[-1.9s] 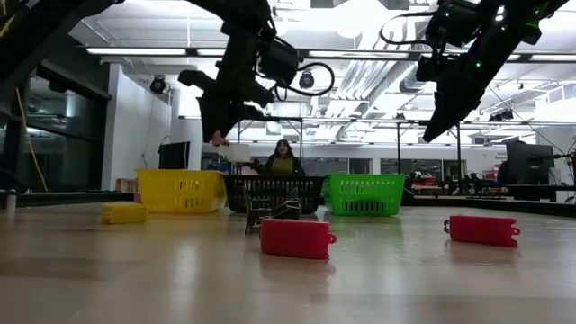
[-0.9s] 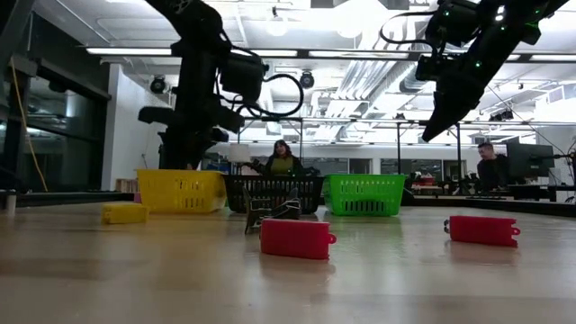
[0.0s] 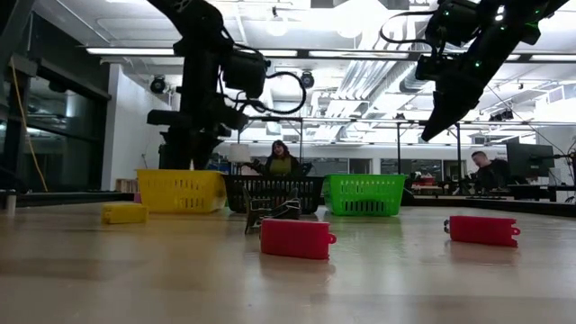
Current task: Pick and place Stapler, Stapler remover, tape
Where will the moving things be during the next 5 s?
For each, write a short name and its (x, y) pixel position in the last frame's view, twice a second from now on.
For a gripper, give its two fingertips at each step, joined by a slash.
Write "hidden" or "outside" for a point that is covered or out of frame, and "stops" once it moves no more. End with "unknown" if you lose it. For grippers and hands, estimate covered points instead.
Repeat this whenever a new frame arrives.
pink tape roll: (147, 198) (147, 198) (147, 198) (147, 198) (147, 198) (147, 198) (147, 198) (161, 176) (207, 128) (251, 68) (269, 39)
robot's left gripper: (199, 176)/(184, 178) (203, 156)/(190, 159) (193, 143)/(184, 149) (159, 170)/(151, 177) (156, 186)/(151, 192) (151, 198)/(146, 203) (145, 205)/(143, 206) (148, 192)/(147, 193) (206, 134)/(204, 135) (258, 68)/(257, 68) (273, 9)/(271, 9)
robot's right gripper: (422, 140)/(423, 141) (423, 140)/(424, 141) (423, 140)/(424, 142) (423, 140)/(424, 141) (423, 140)/(424, 141) (419, 138)/(420, 139) (419, 138)/(420, 139) (417, 137)/(418, 138) (390, 118)/(389, 121) (342, 103)/(341, 102) (322, 32)/(321, 30)

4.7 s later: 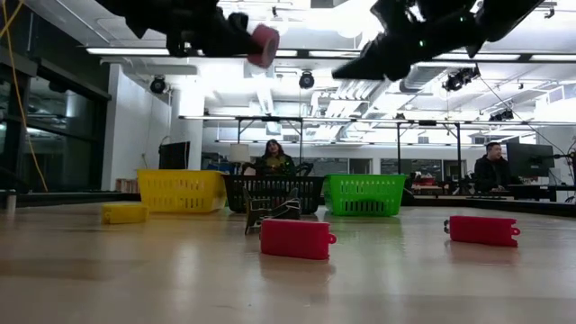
pink tape roll: (263, 46) (273, 34) (284, 23) (290, 17) (289, 18) (289, 22) (291, 38) (301, 73) (335, 130) (360, 141) (365, 163)
robot's left gripper: (265, 47)/(263, 48) (277, 1)/(275, 2) (292, 11)/(291, 11) (293, 10)/(291, 10) (293, 11)/(291, 11) (293, 18)/(291, 18) (296, 44)/(294, 45) (292, 65)/(290, 72) (280, 79)/(281, 91) (275, 93)/(273, 105) (270, 103)/(266, 114)
robot's right gripper: (330, 76)/(330, 74) (321, 4)/(321, 3) (304, 5)/(306, 4) (301, 11)/(305, 10) (290, 17)/(295, 15) (291, 22)/(294, 21) (291, 36)/(292, 36) (297, 74)/(298, 74) (339, 134)/(340, 134) (358, 138)/(358, 138) (356, 164)/(355, 164)

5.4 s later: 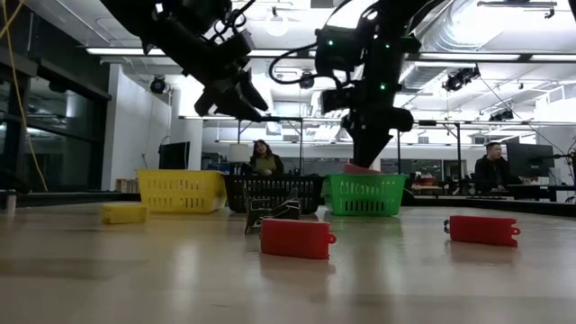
pink tape roll: (362, 174) (362, 175) (363, 177) (363, 182) (363, 186) stops
robot's left gripper: (267, 109)/(262, 120) (267, 109)/(262, 120) (266, 110)/(262, 120) (266, 110)/(261, 120) (266, 111)/(261, 121) (262, 116)/(256, 126) (253, 116)/(248, 128) (233, 121)/(227, 133) (227, 125)/(222, 136) stops
robot's right gripper: (358, 176)/(357, 175) (362, 178)/(361, 178) (368, 186)/(368, 185) (362, 186)/(360, 185) (349, 164)/(348, 163) (322, 144)/(324, 144) (301, 140)/(306, 141) (299, 174)/(304, 175) (297, 181)/(304, 182) (309, 186)/(312, 187) (304, 191)/(309, 192)

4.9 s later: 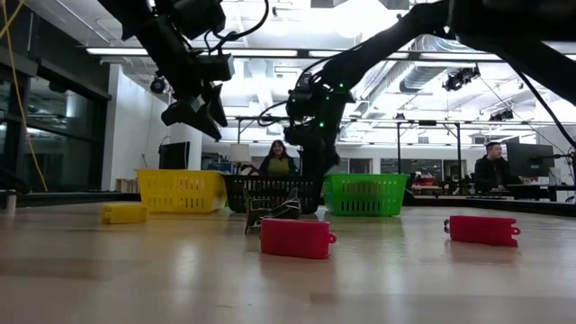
blue tape roll: hidden hidden (330, 197) (340, 189) (350, 180) (354, 173) (356, 170) (359, 169) (364, 177) hidden hidden
robot's right gripper: (304, 187)/(308, 189) (306, 204)/(312, 205) (329, 203)/(329, 203) (346, 160)/(346, 160) (360, 176)/(360, 176) (356, 176)/(356, 175) (359, 173)/(359, 172) (370, 188)/(370, 187) (366, 176)/(366, 175) (359, 185)/(360, 183) (362, 176)/(363, 172)

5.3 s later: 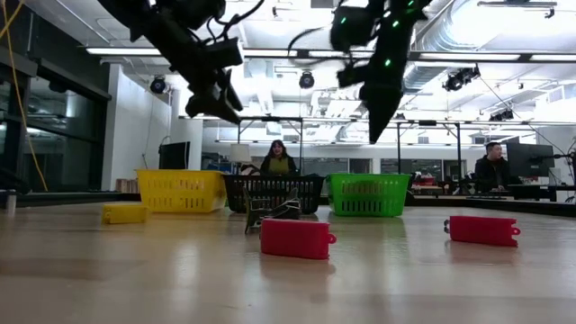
robot's left gripper: (241, 110)/(239, 122) (231, 120)/(231, 126) (225, 149)/(227, 153) (221, 158)/(224, 162) (217, 180)/(222, 184) (217, 181)/(228, 183) (213, 182)/(226, 185) (213, 194)/(226, 197) (213, 196)/(227, 199) (211, 206)/(224, 209) (219, 207)/(223, 208)
robot's right gripper: (373, 144)/(375, 140) (398, 131)/(402, 127) (406, 130)/(407, 127) (412, 134)/(413, 130) (415, 136)/(415, 133) stops

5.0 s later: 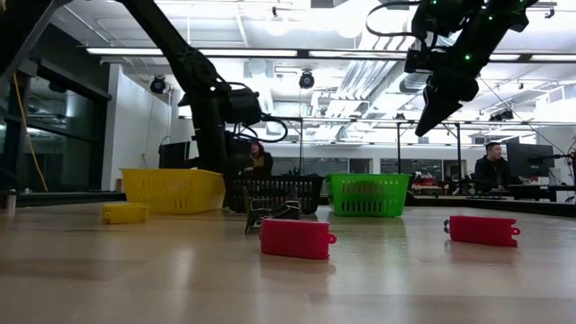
green staple remover: hidden hidden (229, 168) (215, 163) (207, 160) (239, 161) (261, 159) (272, 157) (271, 159) hidden hidden
robot's left gripper: (220, 207)/(223, 208) (241, 188)/(243, 188) (222, 169)/(222, 169) (209, 167)/(209, 166) (196, 162)/(194, 162) (243, 165)/(242, 164) (263, 164)/(260, 163) (272, 162)/(269, 161) (273, 162)/(267, 162) (263, 165)/(254, 164) (225, 141)/(213, 139)

